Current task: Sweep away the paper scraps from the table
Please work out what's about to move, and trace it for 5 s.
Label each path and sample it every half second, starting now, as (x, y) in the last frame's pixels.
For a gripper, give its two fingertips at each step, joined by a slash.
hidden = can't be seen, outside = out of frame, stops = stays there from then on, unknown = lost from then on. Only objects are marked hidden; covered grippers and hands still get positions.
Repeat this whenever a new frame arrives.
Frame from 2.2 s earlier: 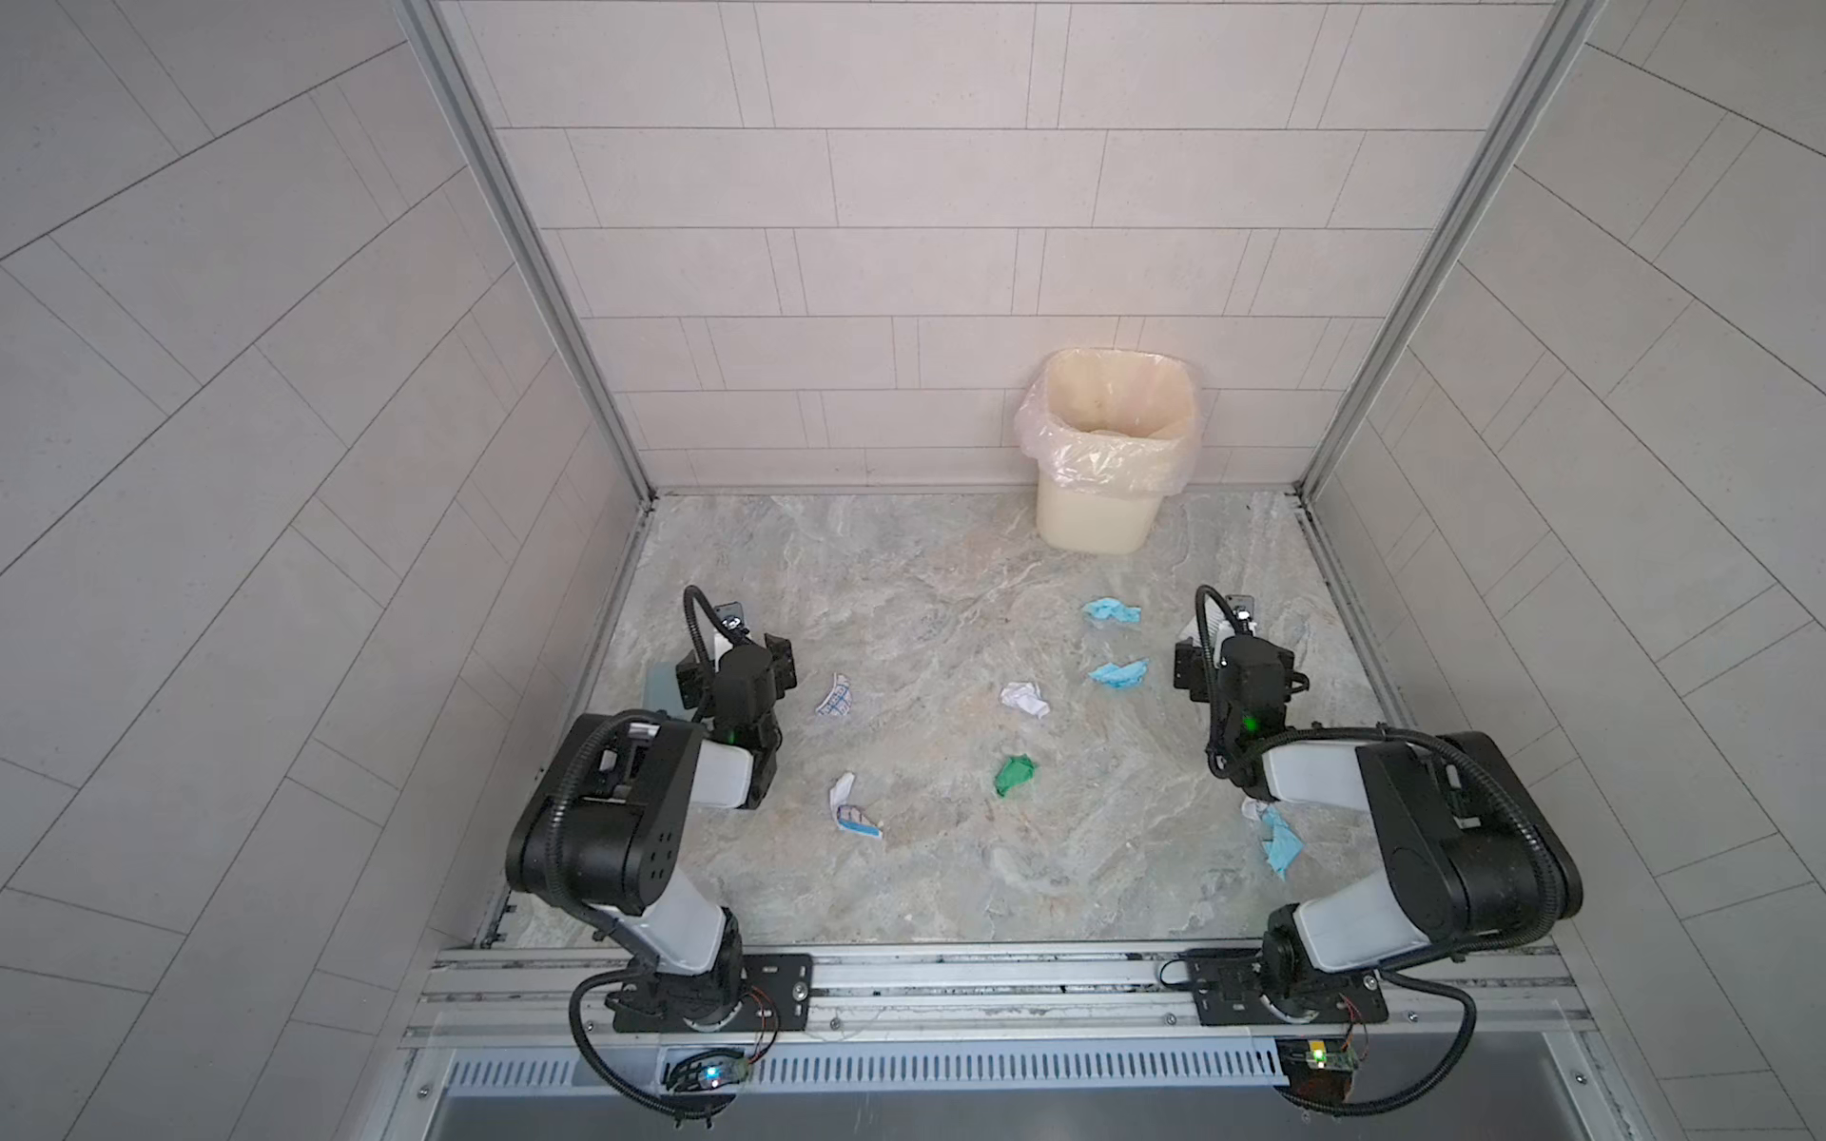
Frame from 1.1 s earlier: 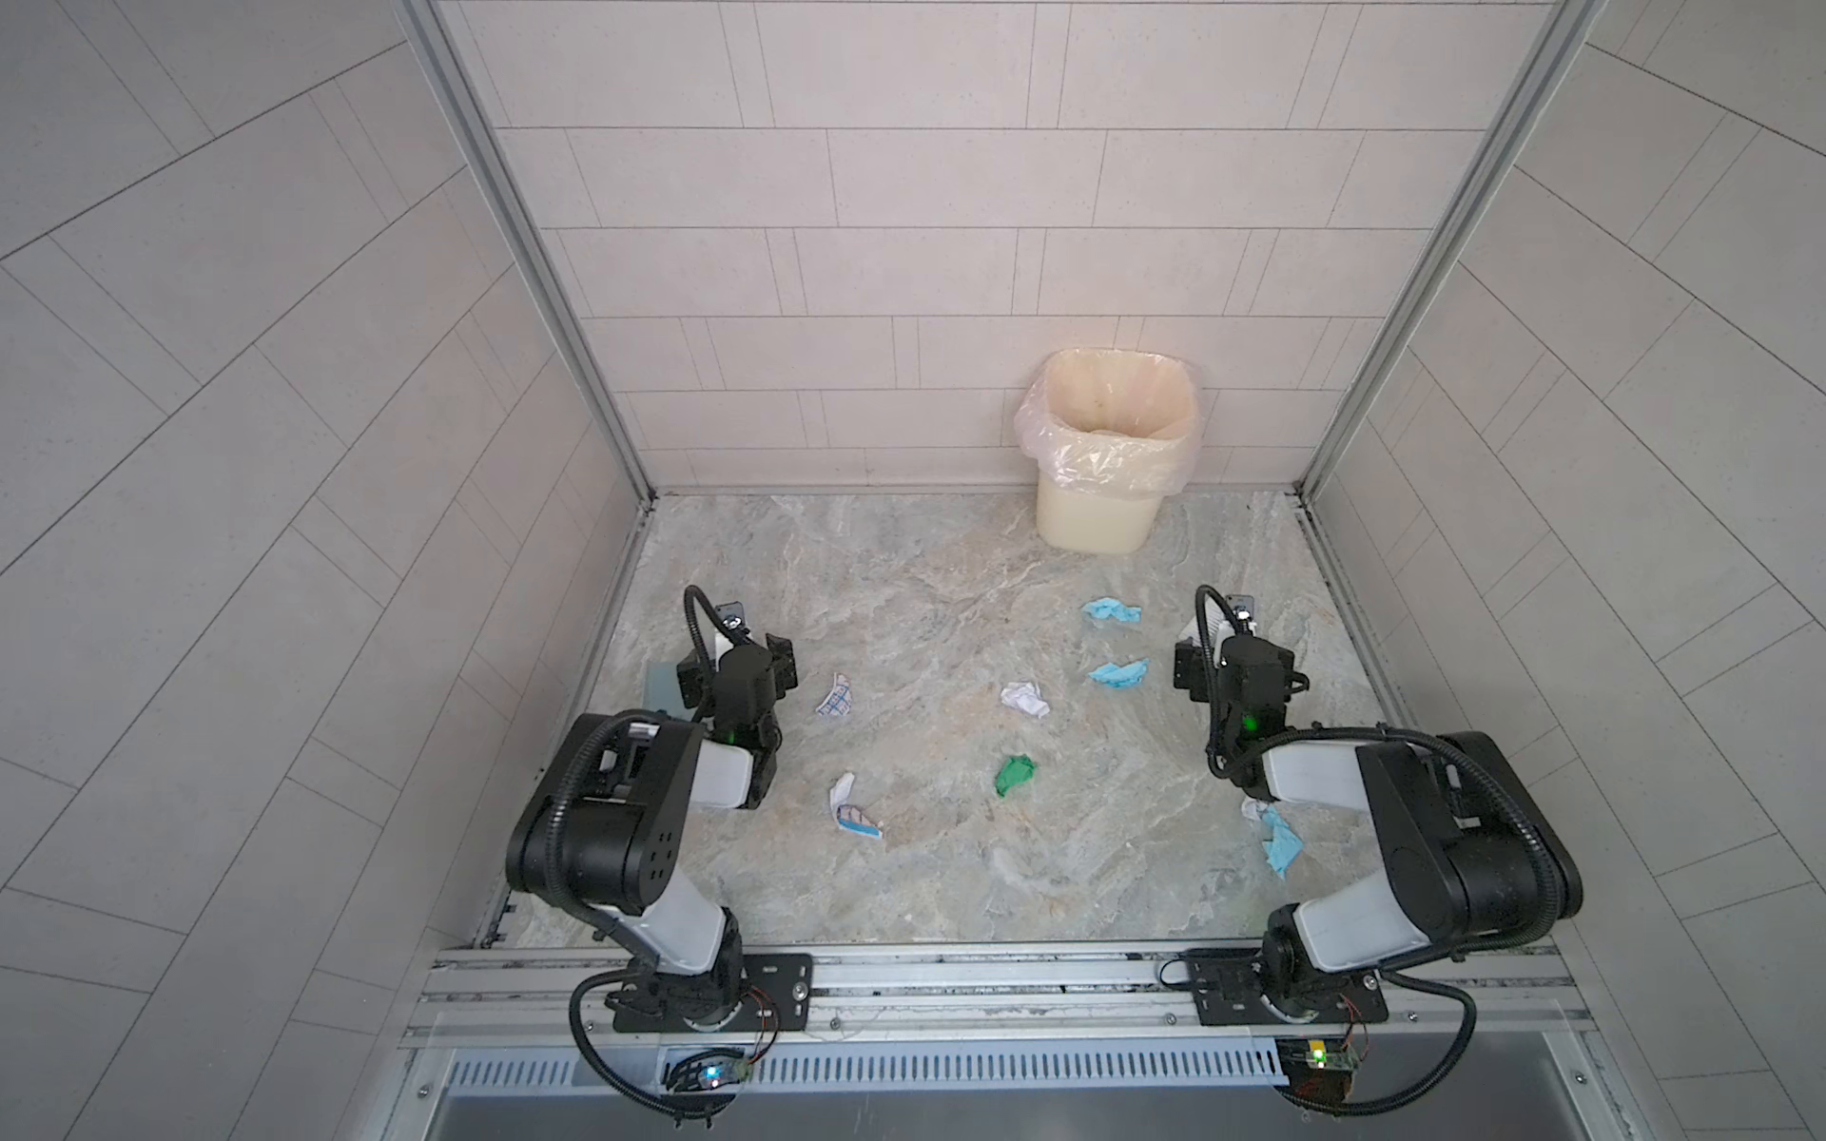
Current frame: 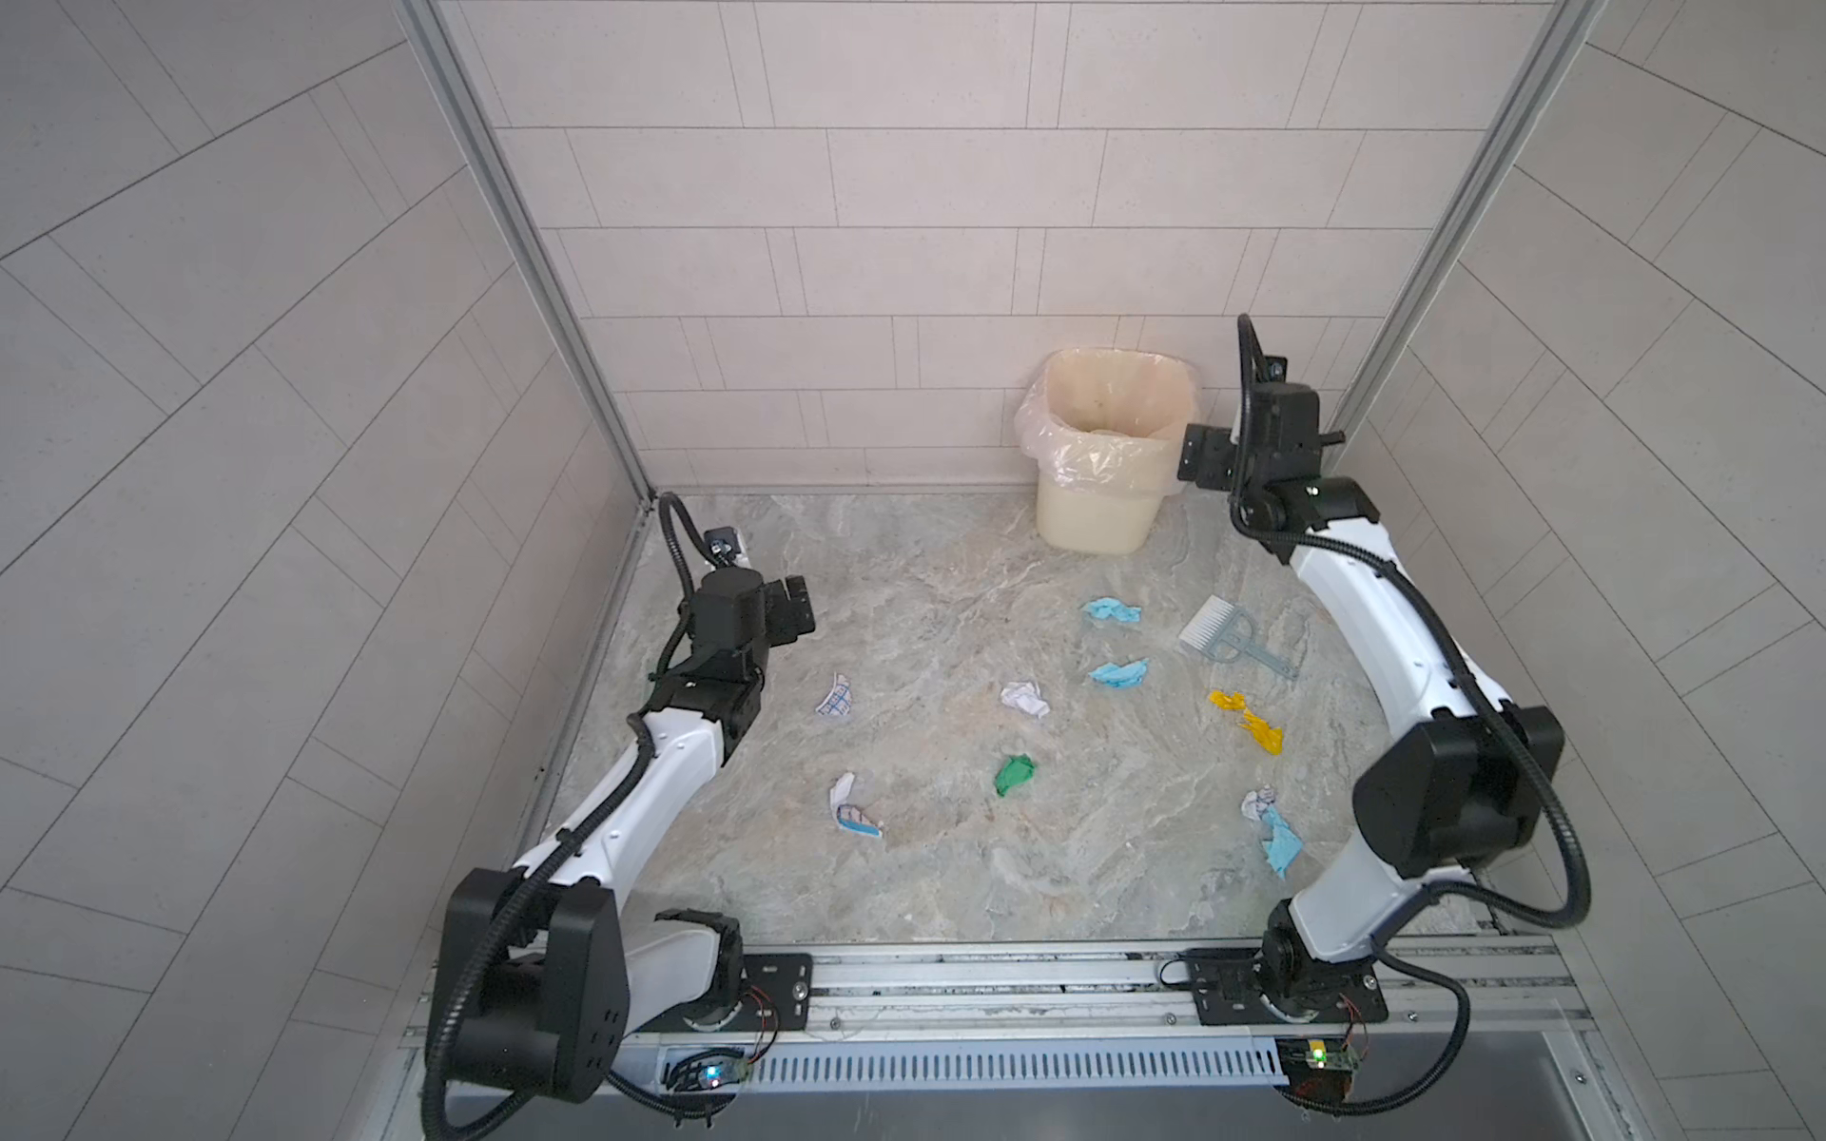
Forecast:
cream trash bin with plastic liner: (1107, 448) (1107, 448) (1107, 448) (1107, 448) (1096, 453) (1043, 469) (974, 495) (928, 514) stops
left gripper: (730, 588)/(770, 588) (738, 589)/(778, 591) (745, 590)/(785, 593) (748, 590)/(788, 593) (748, 590)/(788, 593) (742, 588)/(782, 591) (735, 557)/(775, 560) (748, 528)/(787, 528) (802, 510)/(838, 505) (832, 508)/(861, 500) (843, 513)/(857, 509)
right gripper: (1230, 442)/(1270, 445) (1207, 436)/(1244, 440) (1187, 431)/(1219, 436) (1190, 431)/(1207, 434) (1184, 433)/(1193, 436) (1131, 446)/(1140, 449) (1063, 470)/(1071, 473) (1033, 487)/(1045, 486) (1086, 484)/(1109, 474) (1125, 510)/(1153, 496) (1143, 531)/(1171, 517)

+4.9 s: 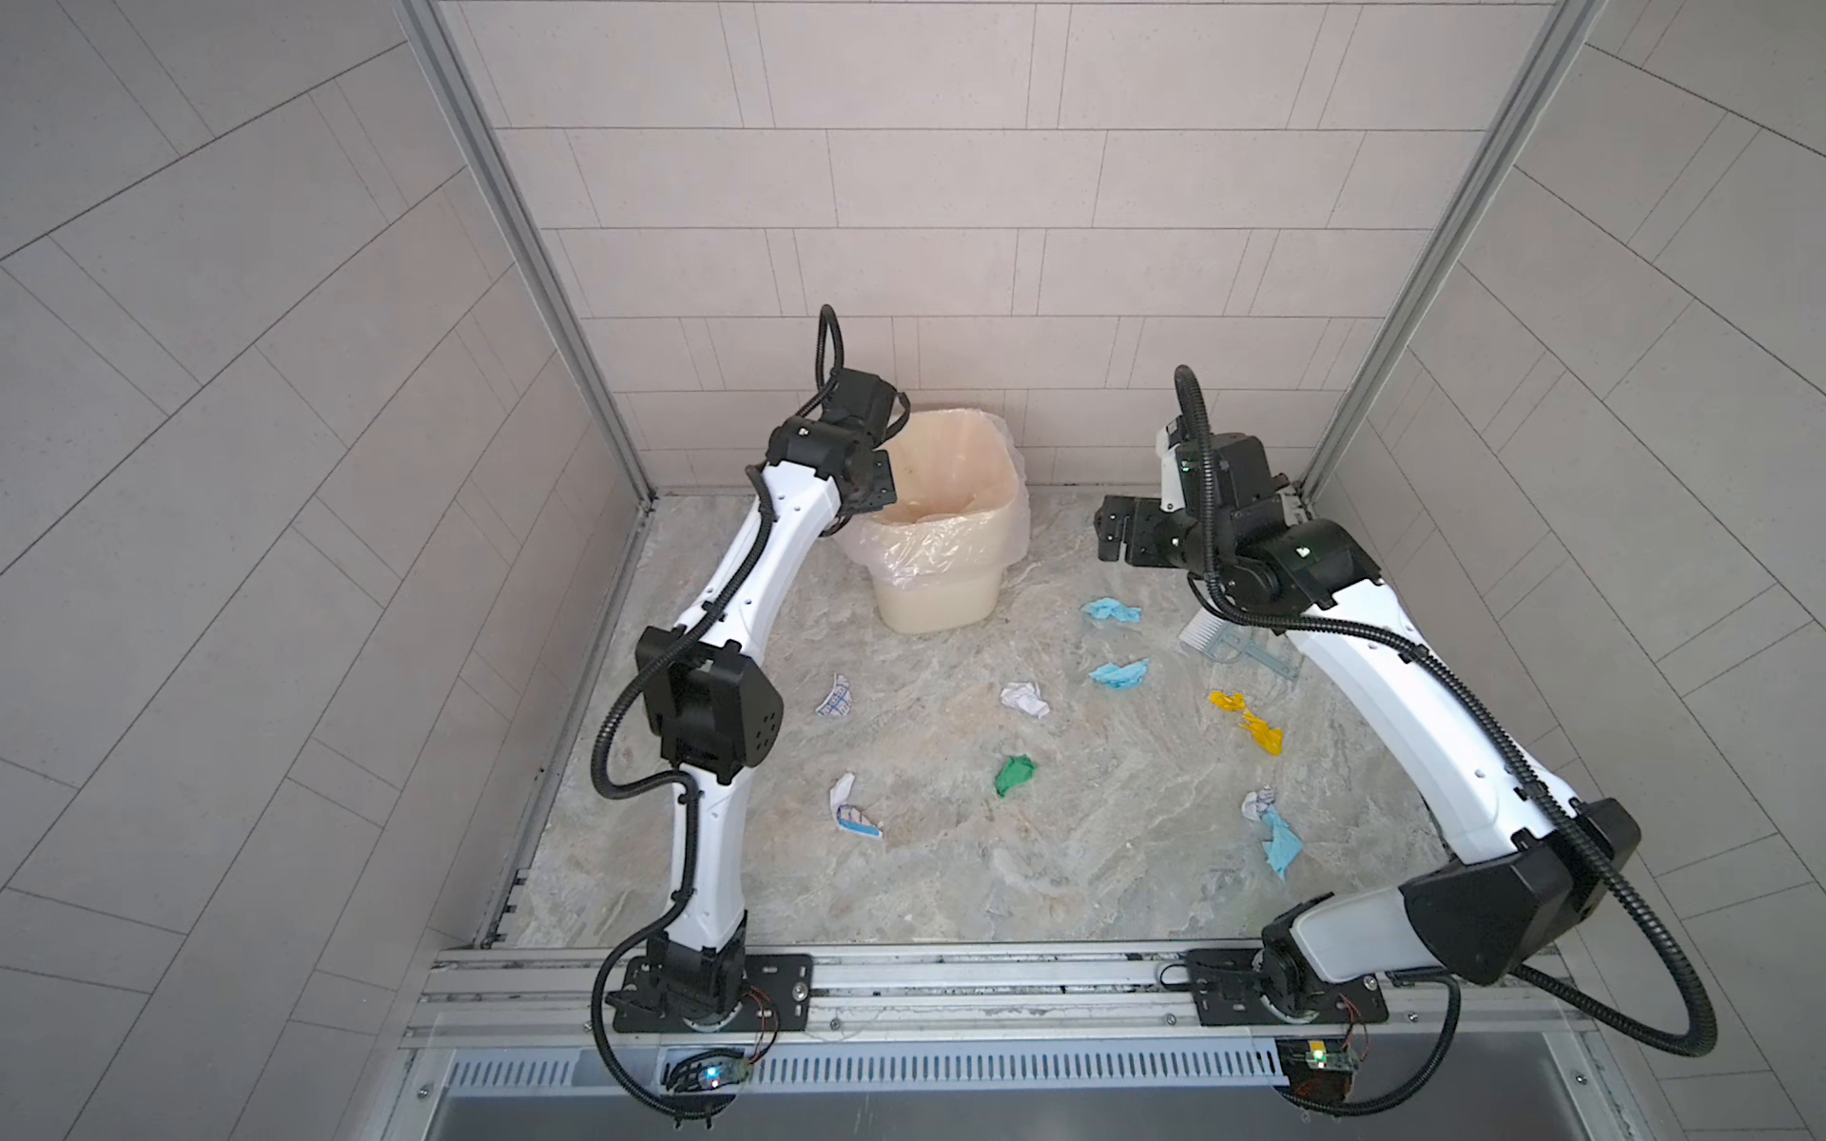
cream trash bin with plastic liner: (933, 516) (917, 517) (859, 519) (813, 513) (800, 507) stops
left gripper: (842, 513)/(859, 508) (830, 515)/(839, 512) (776, 521)/(784, 518) (728, 515)/(743, 511) (710, 508)/(740, 500) (736, 555)/(775, 553) (783, 602)/(823, 608) (802, 608)/(842, 613) stops
right gripper: (1138, 528)/(1167, 513) (1152, 538)/(1181, 524) (1162, 544)/(1191, 529) (1188, 555)/(1218, 545) (1241, 577)/(1274, 575) (1280, 611)/(1309, 620) (1289, 620)/(1314, 634) (1280, 629)/(1303, 649) (1267, 644)/(1290, 663) (1254, 659)/(1277, 675) (1230, 662)/(1255, 662)

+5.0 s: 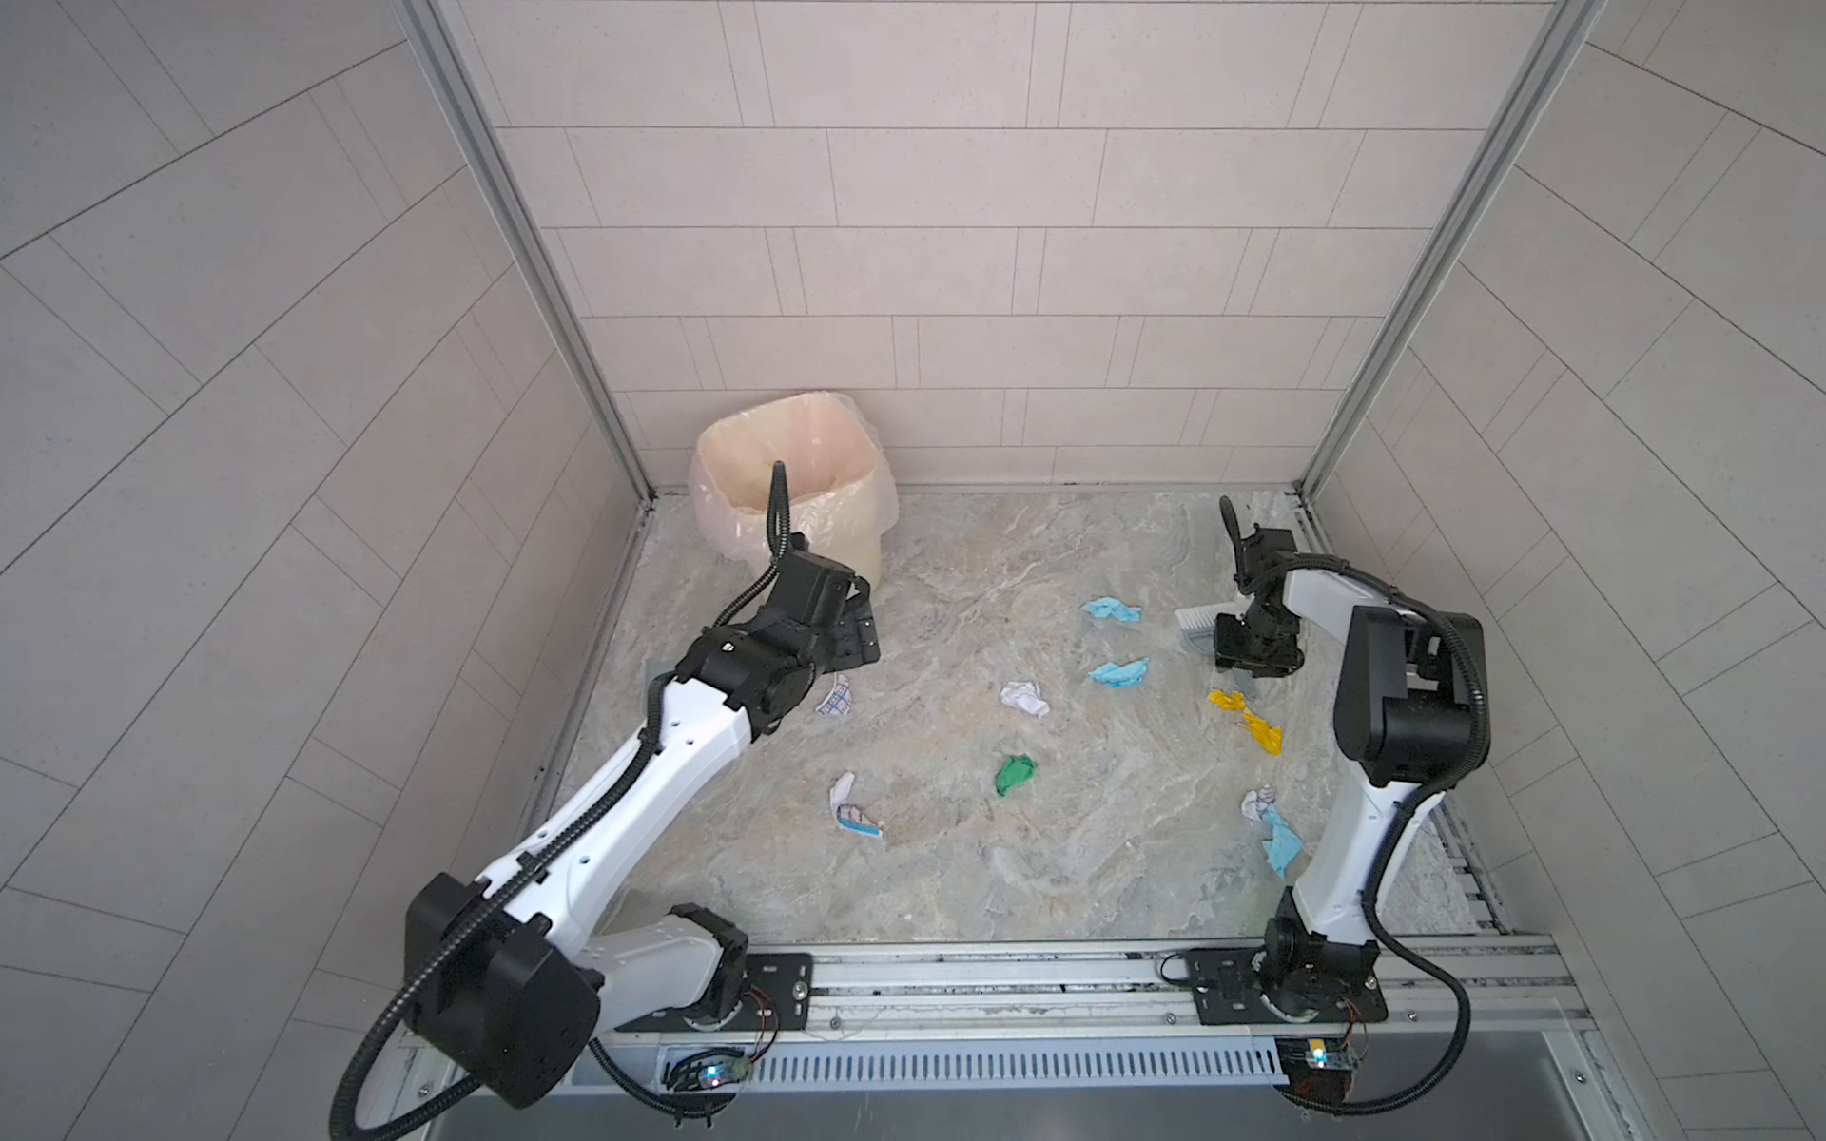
light blue brush with white bristles: (1218, 633) (1233, 630) (1217, 613) (1184, 597) (1096, 588) (1069, 579) (1037, 581) (1007, 516) (1004, 492) stops
left gripper: (810, 610)/(850, 616) (810, 610)/(850, 616) (883, 593)/(912, 611) (959, 573)/(979, 601) (1031, 551)/(1053, 575) (1043, 555)/(1058, 573) (1020, 575)/(1030, 585) (995, 524)/(1004, 531) (990, 504)/(999, 509) stops
right gripper: (1230, 662)/(1255, 662) (1238, 662)/(1250, 662) (1224, 648)/(1235, 646) (1196, 635)/(1207, 632) (1121, 629)/(1133, 624) (1092, 626)/(1105, 618) (1059, 630)/(1078, 614) (1039, 587)/(1064, 570) (1056, 544)/(1071, 532) stops

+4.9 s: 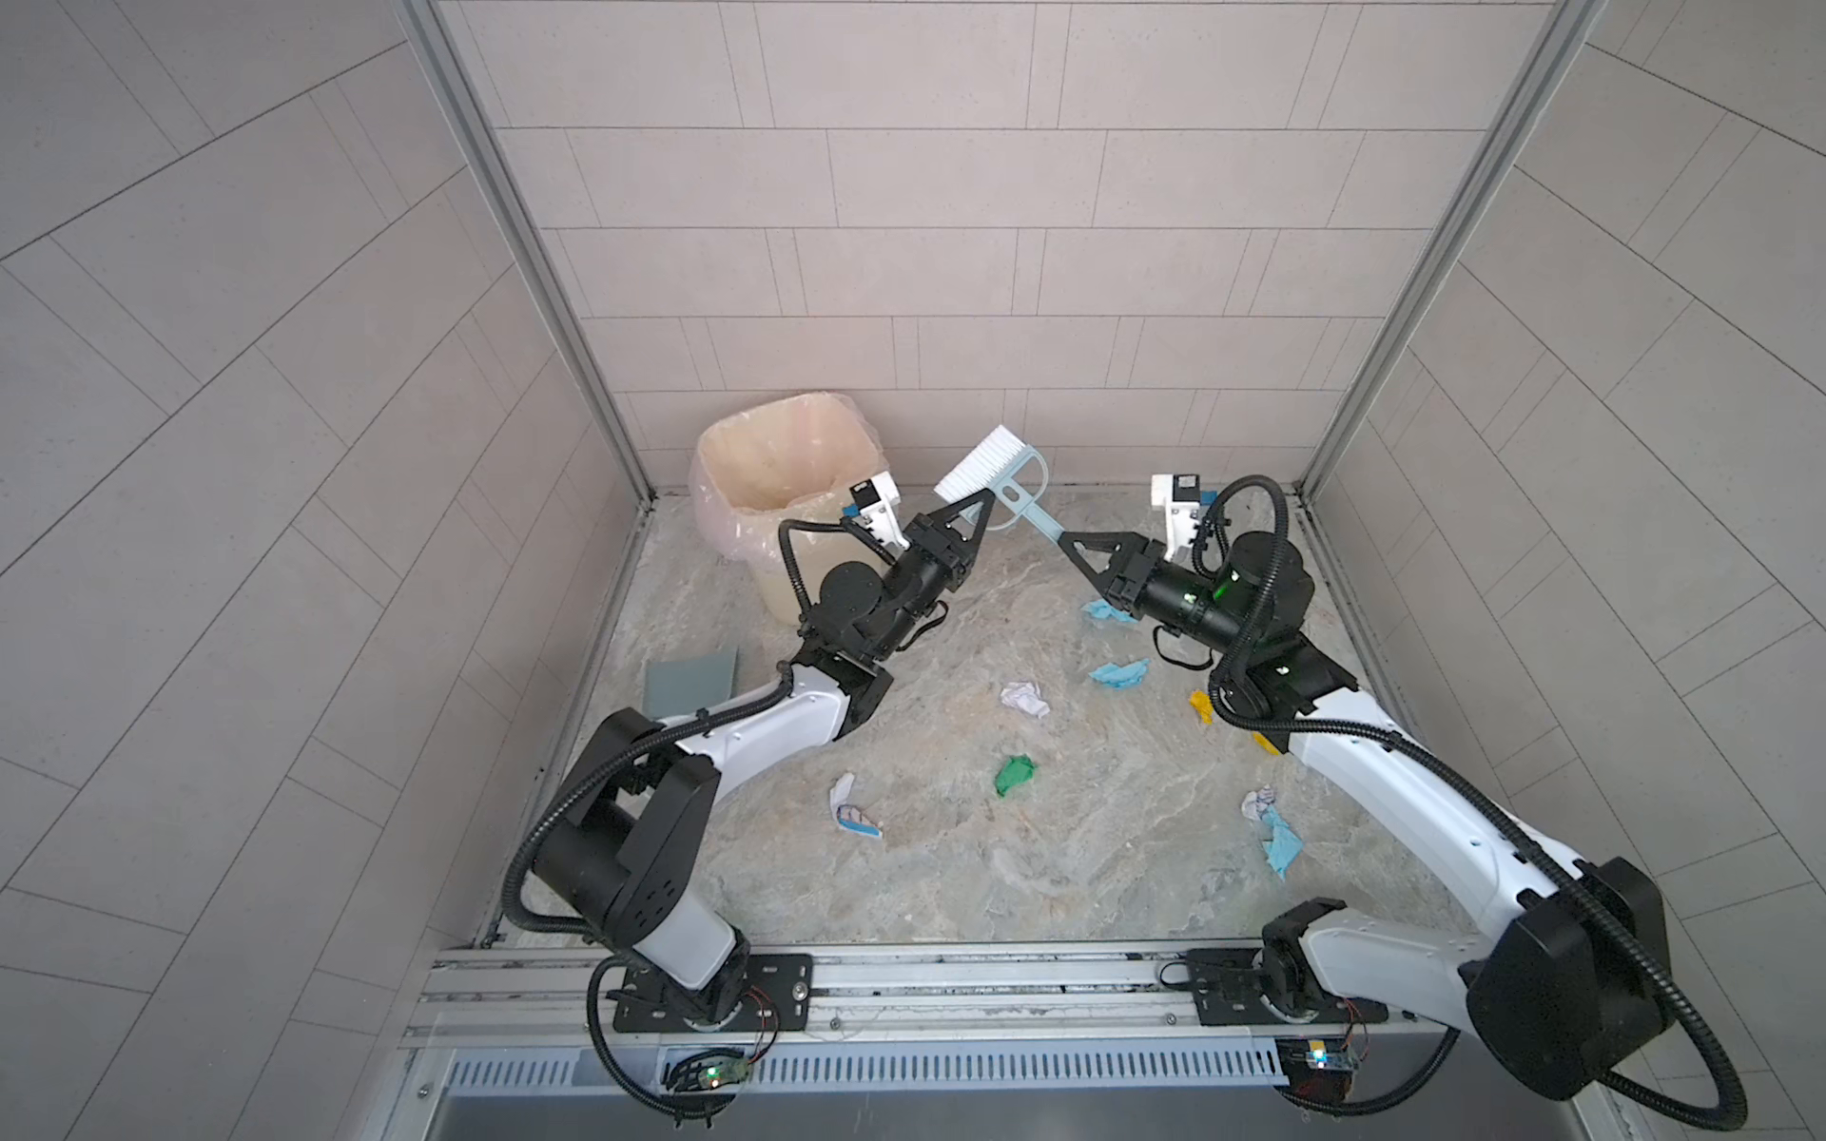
light blue brush with white bristles: (1001, 479) (1001, 482) (1001, 488) (1067, 495) (1091, 526) (1103, 542) (1113, 542) (1122, 539) stops
left gripper: (987, 491)/(996, 496) (984, 493)/(993, 499) (981, 496)/(993, 505) (926, 552)/(953, 553) (755, 651)/(791, 655) (672, 709)/(712, 715) (663, 729)/(703, 735) stops
right gripper: (1056, 539)/(1064, 531) (1056, 542)/(1064, 533) (1056, 545)/(1064, 536) (1114, 545)/(1122, 536) (1139, 570)/(1147, 562) (1151, 586)/(1160, 578) (1161, 588)/(1170, 579) (1170, 586)/(1179, 578) stops

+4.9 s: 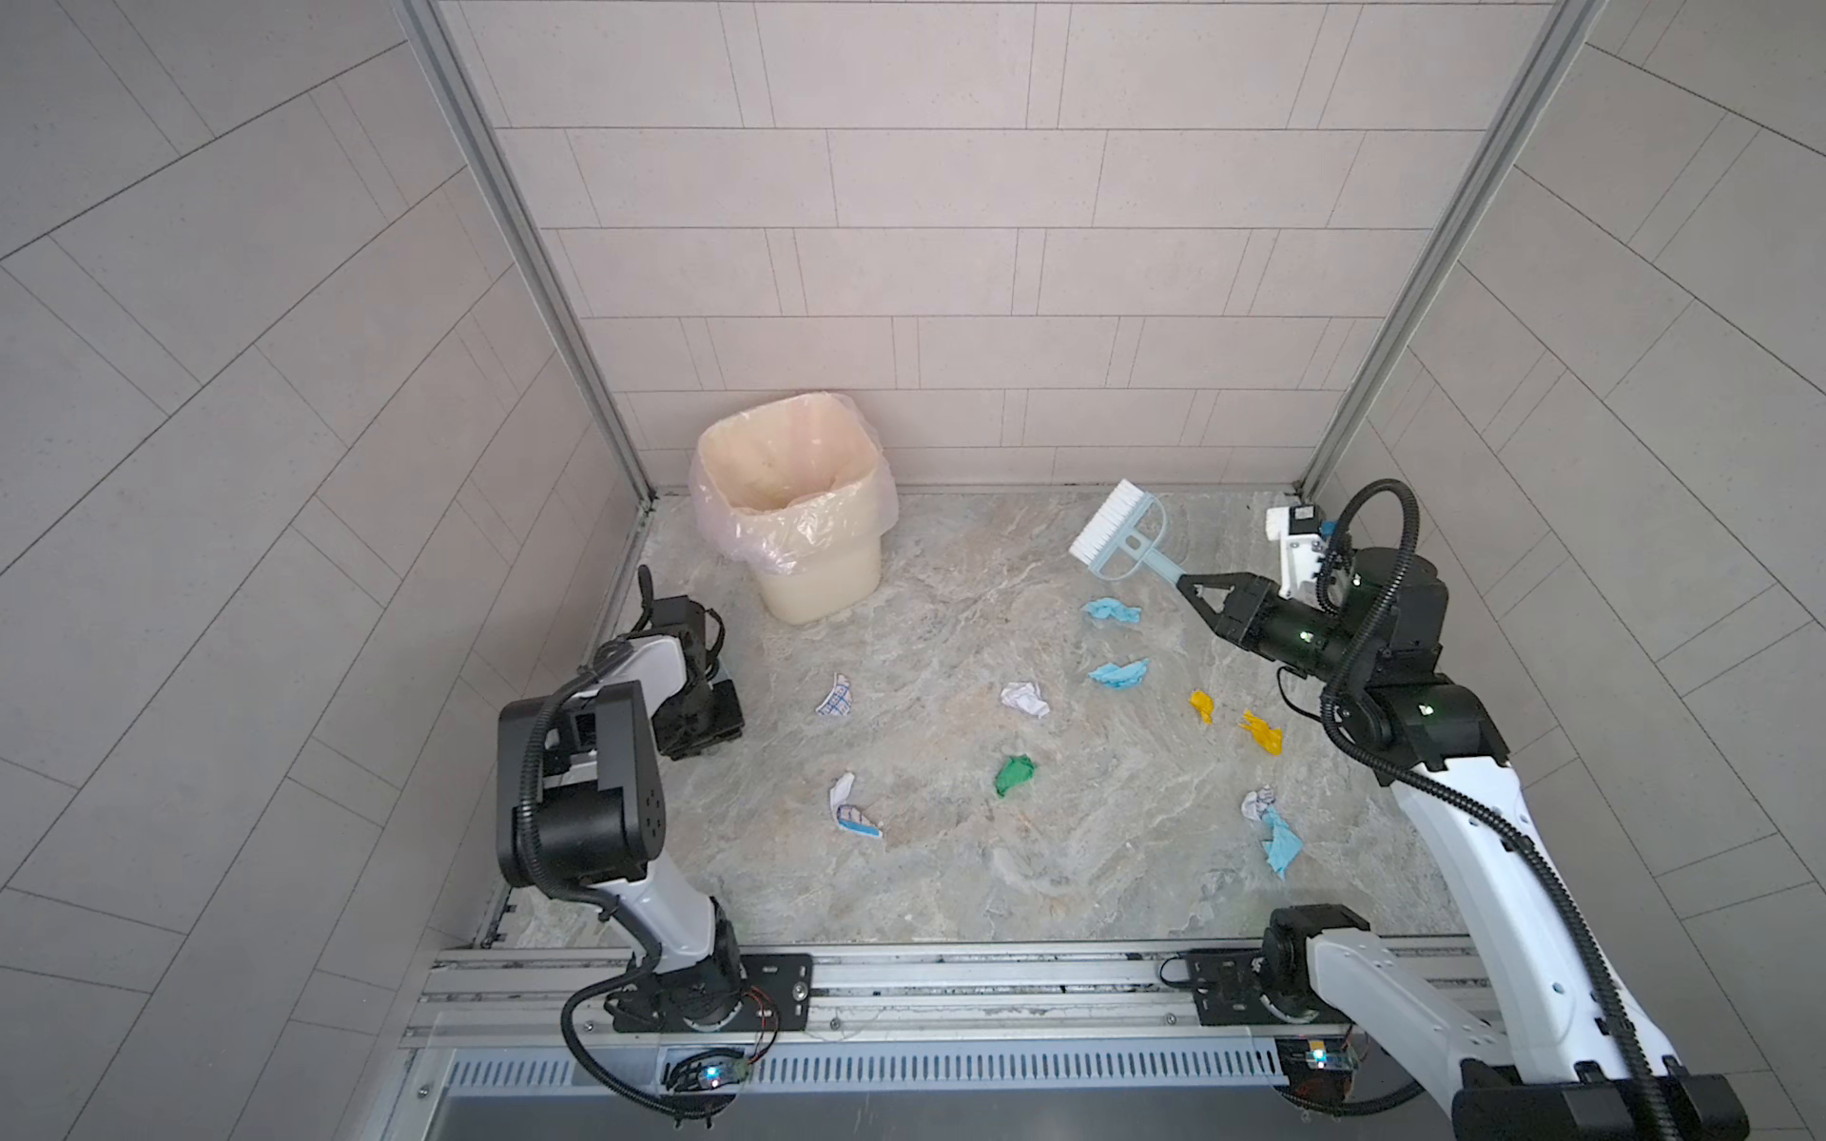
light blue brush with white bristles: (1127, 536) (1127, 536) (1127, 543) (1124, 588) (1141, 616) (1176, 645) (1134, 677) (1093, 710) (1077, 722) (1070, 731) (1069, 736)
grey-blue dustpan: hidden (699, 676) (675, 665) (636, 650) (736, 619) (924, 687) (943, 746) (962, 804) (965, 820) stops
left gripper: (676, 733)/(690, 733) (679, 727)/(690, 727) (666, 712)/(678, 712) (648, 693)/(659, 693) (719, 676)/(730, 679) (882, 725)/(890, 733) (899, 777)/(907, 786) (916, 830)/(924, 839) (917, 848)/(925, 856) stops
right gripper: (1176, 585)/(1184, 576) (1176, 585)/(1184, 576) (1176, 591)/(1184, 583) (1170, 619)/(1176, 610) (1184, 645)/(1190, 636) (1210, 665)/(1213, 656) (1167, 683)/(1166, 675) (1124, 702)/(1118, 693) (1108, 704)/(1103, 695) (1100, 709)/(1094, 701) (1094, 710)/(1089, 701)

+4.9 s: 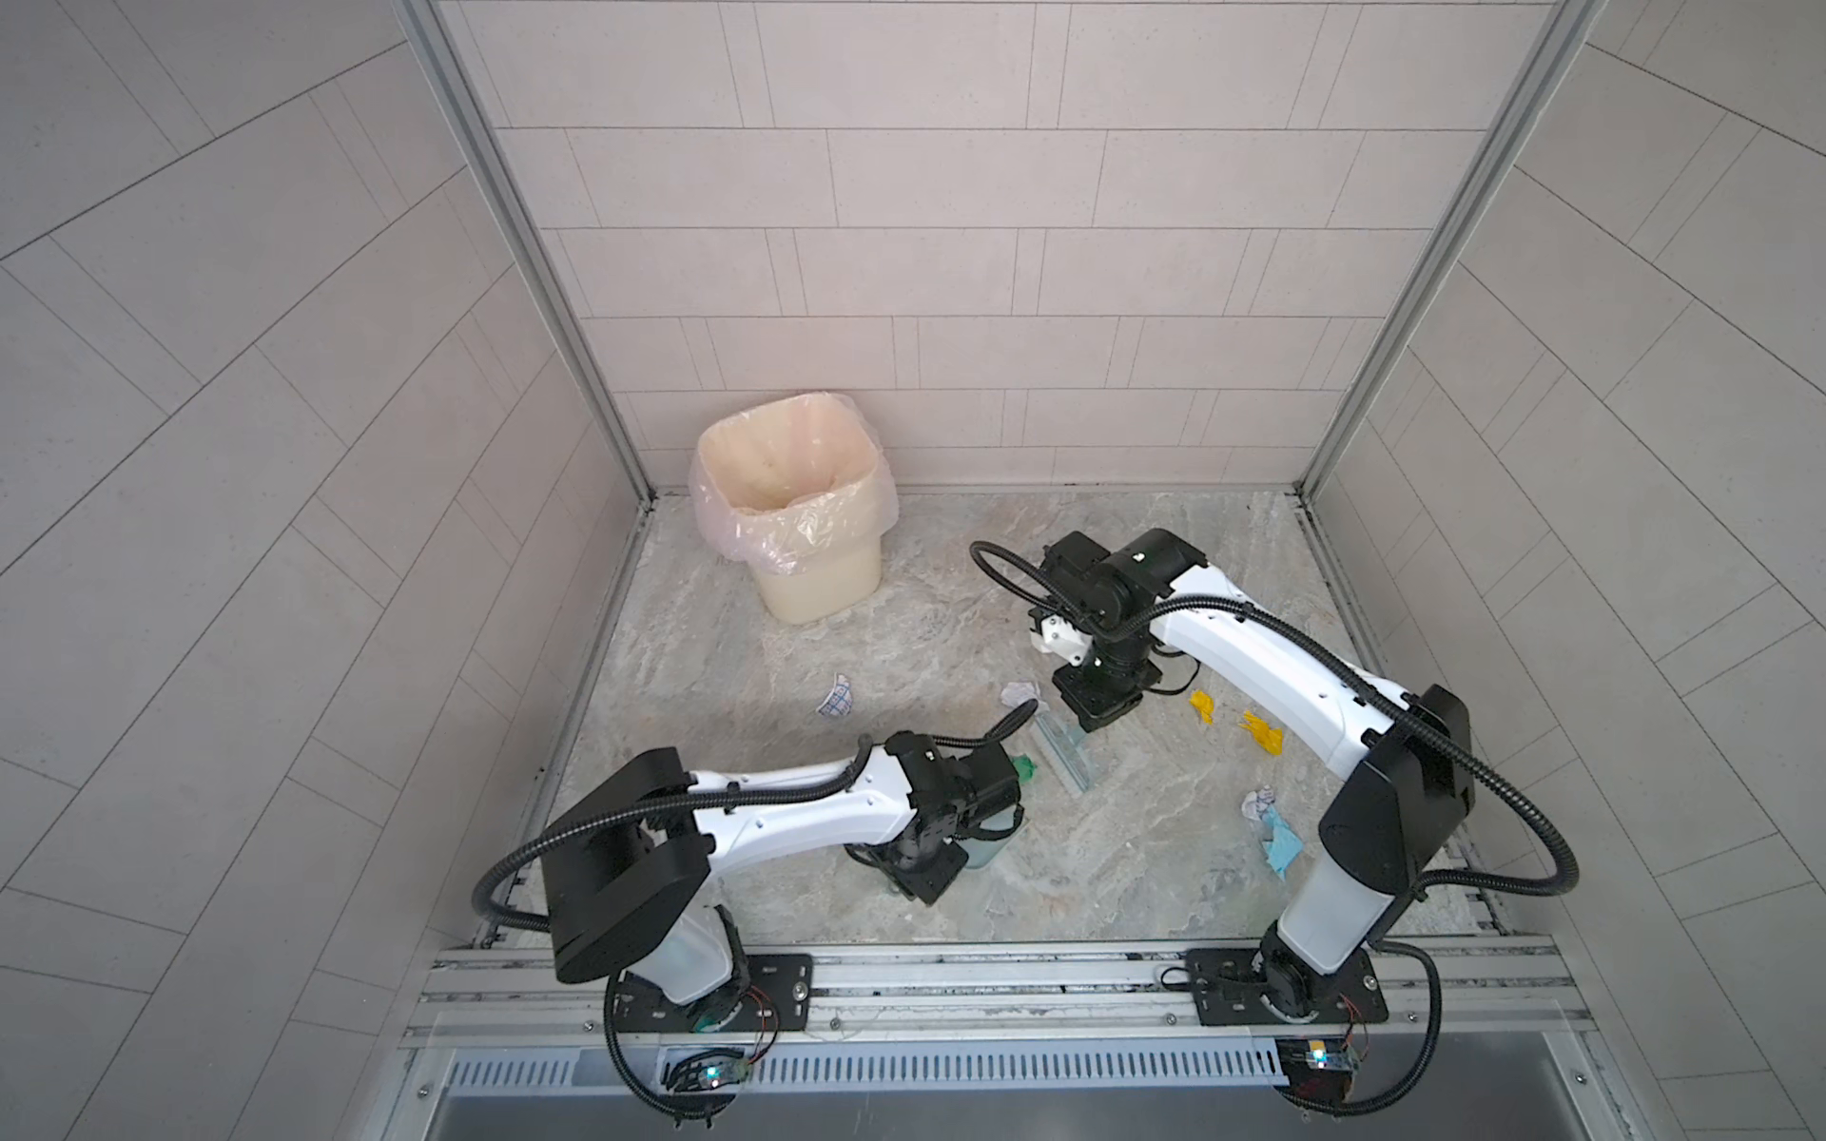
light blue brush with white bristles: (1070, 736) (1065, 736) (1058, 739) (1040, 761) (1041, 765) (1014, 746) (987, 727) (996, 733) (1022, 729) (1057, 747) (1062, 778)
right gripper: (1096, 710)/(1090, 702) (1091, 709)/(1085, 700) (1084, 711)/(1078, 702) (1066, 732)/(1061, 723) (1070, 734)/(1064, 726) (1047, 722)/(1041, 714) (1024, 710)/(1019, 702) (1037, 717)/(1031, 709) (1064, 711)/(1058, 703) (1092, 721)/(1086, 713) (1094, 744)/(1088, 735)

